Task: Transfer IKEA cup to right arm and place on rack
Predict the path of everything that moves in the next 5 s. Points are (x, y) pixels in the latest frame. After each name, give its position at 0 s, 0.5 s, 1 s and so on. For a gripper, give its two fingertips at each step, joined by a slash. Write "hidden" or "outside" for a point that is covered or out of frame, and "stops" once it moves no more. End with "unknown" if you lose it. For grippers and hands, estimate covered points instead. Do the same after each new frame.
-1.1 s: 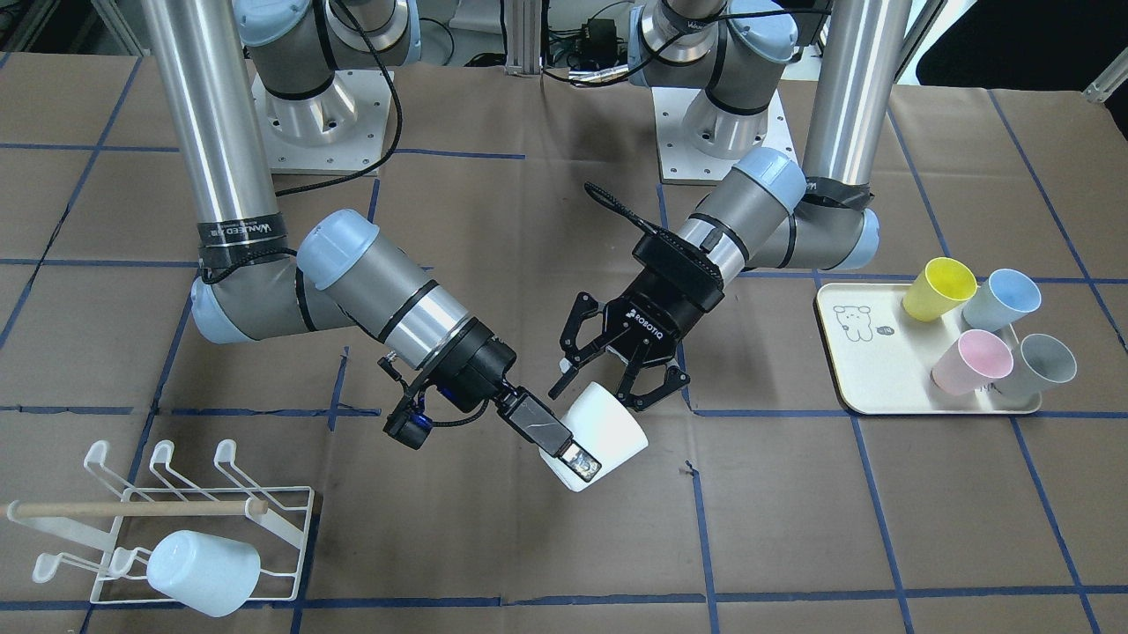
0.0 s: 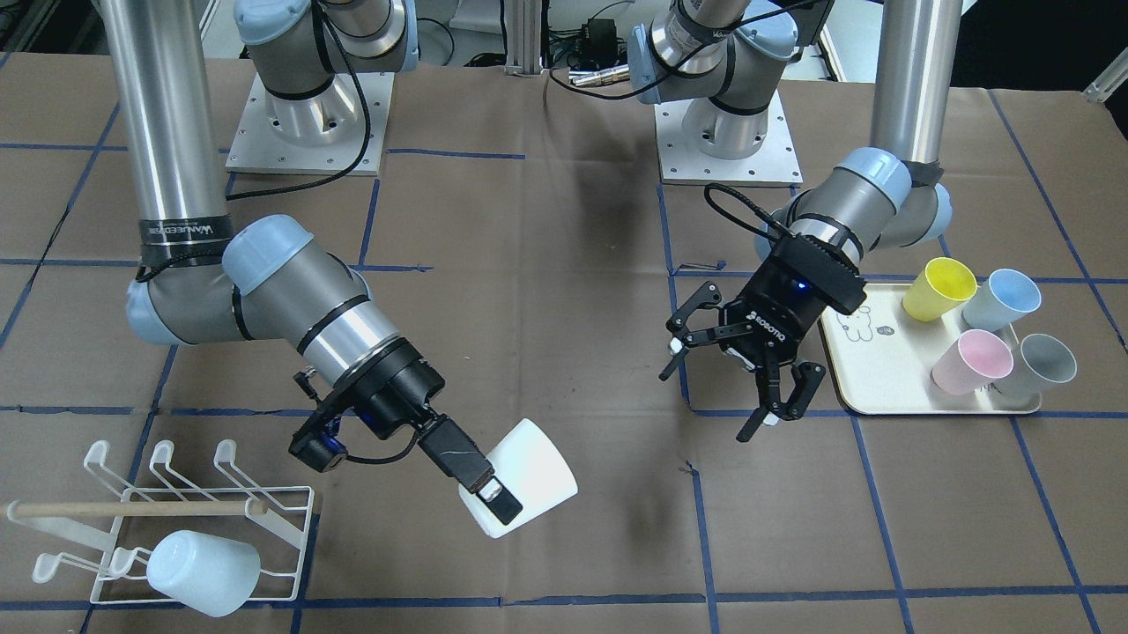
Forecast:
white cup: (520, 477) (363, 527) (236, 554) (132, 564) (28, 575) (8, 575) (19, 572) (28, 570) (36, 569) (57, 565) (79, 561)
robot's left gripper: (764, 447)/(691, 392) (818, 488)/(744, 455) (826, 471)/(748, 458) (817, 354)/(742, 354) (813, 263)/(737, 265) (824, 270)/(744, 272) (833, 286)/(749, 288) (825, 287)/(742, 288) stops
robot's right gripper: (483, 528)/(474, 524) (357, 564)/(332, 575) (196, 581)/(139, 603) (31, 593)/outside outside outside outside (21, 587)/outside (31, 587)/outside (39, 589)/outside (52, 579)/outside

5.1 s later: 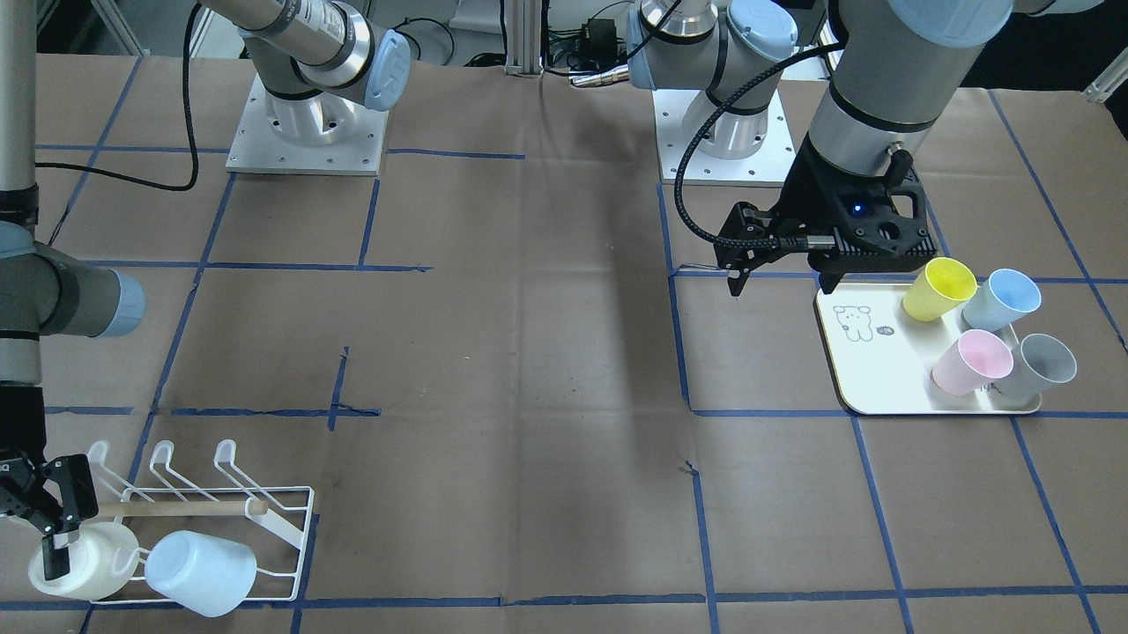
robot's right gripper: (51, 578)/outside (11, 563)/outside (29, 525)/outside (139, 452)/(39, 461) (300, 323)/(218, 340) (371, 275)/(286, 284) (352, 202)/(260, 200) (357, 201)/(270, 199) (348, 206)/(263, 203) stops

